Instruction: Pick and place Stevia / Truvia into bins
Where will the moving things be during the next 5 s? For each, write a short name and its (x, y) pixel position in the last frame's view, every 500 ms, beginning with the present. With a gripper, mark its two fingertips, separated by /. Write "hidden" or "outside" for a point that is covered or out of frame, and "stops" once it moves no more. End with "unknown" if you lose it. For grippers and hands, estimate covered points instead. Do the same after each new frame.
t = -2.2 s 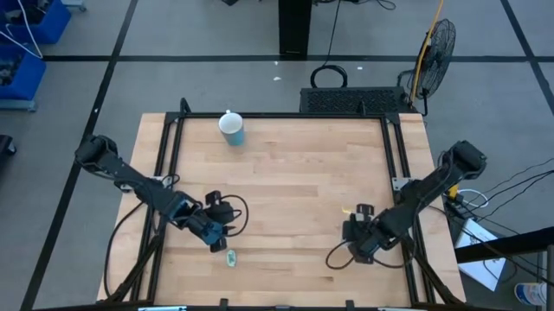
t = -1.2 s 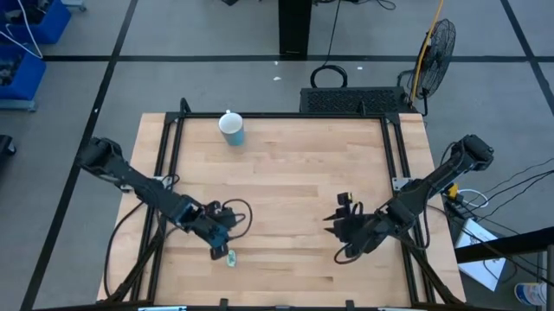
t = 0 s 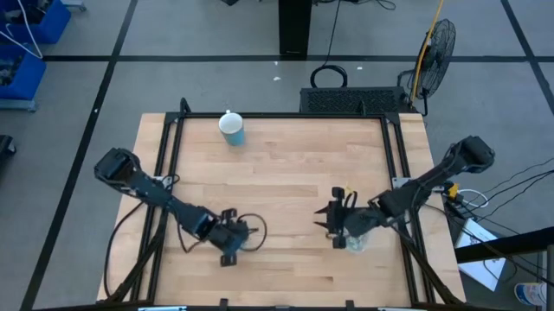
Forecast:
green and white sweetener packet: hidden hidden hidden hidden (311, 209) (349, 223) (354, 230) stops
robot's left gripper: (244, 241)/(244, 242) (285, 197)/(285, 197) (301, 193)/(301, 193) (296, 193)/(296, 198) (287, 184)/(288, 192) (280, 183)/(281, 191) (281, 180)/(282, 188) (259, 166)/(261, 175) (210, 152)/(213, 160) (212, 170)/(213, 176) (207, 166)/(207, 173)
robot's right gripper: (315, 222)/(315, 214) (300, 201)/(302, 195) (295, 196)/(297, 192) (296, 192)/(296, 191) (304, 210)/(304, 210) (356, 233)/(356, 233) (358, 233)/(358, 229) (361, 224)/(359, 218) (365, 209)/(363, 203) (377, 209)/(375, 205) (375, 207)/(373, 203)

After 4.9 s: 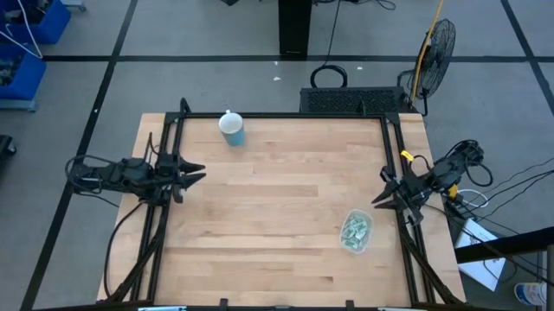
robot's left gripper: (205, 167)/(206, 174) (217, 175)/(217, 182) stops
robot's right gripper: (377, 205)/(375, 202) (366, 214)/(364, 211) (364, 218)/(362, 215) stops

